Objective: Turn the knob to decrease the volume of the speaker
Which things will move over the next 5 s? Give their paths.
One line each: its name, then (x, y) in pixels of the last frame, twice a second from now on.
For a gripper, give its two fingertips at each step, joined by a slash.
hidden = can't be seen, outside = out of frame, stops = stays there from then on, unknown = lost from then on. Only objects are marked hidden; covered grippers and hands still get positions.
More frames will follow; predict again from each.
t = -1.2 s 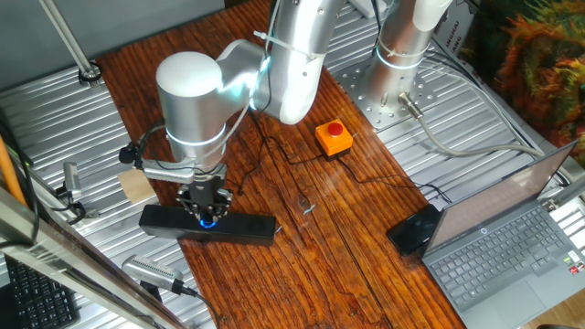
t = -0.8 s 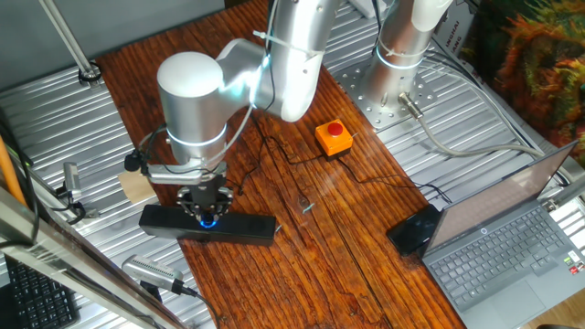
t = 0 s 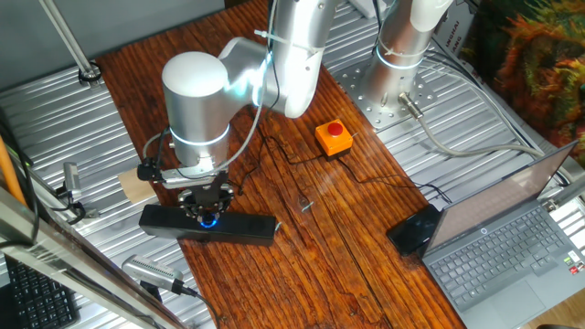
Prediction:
gripper: (214, 217)/(204, 219) (213, 216)/(204, 219) (213, 216)/(204, 220) (212, 215)/(205, 221) (212, 215)/(205, 221) (212, 215)/(206, 221) (212, 214)/(204, 223) (216, 209)/(198, 224) (216, 207)/(193, 217) (214, 204)/(189, 205) (211, 198)/(190, 189)

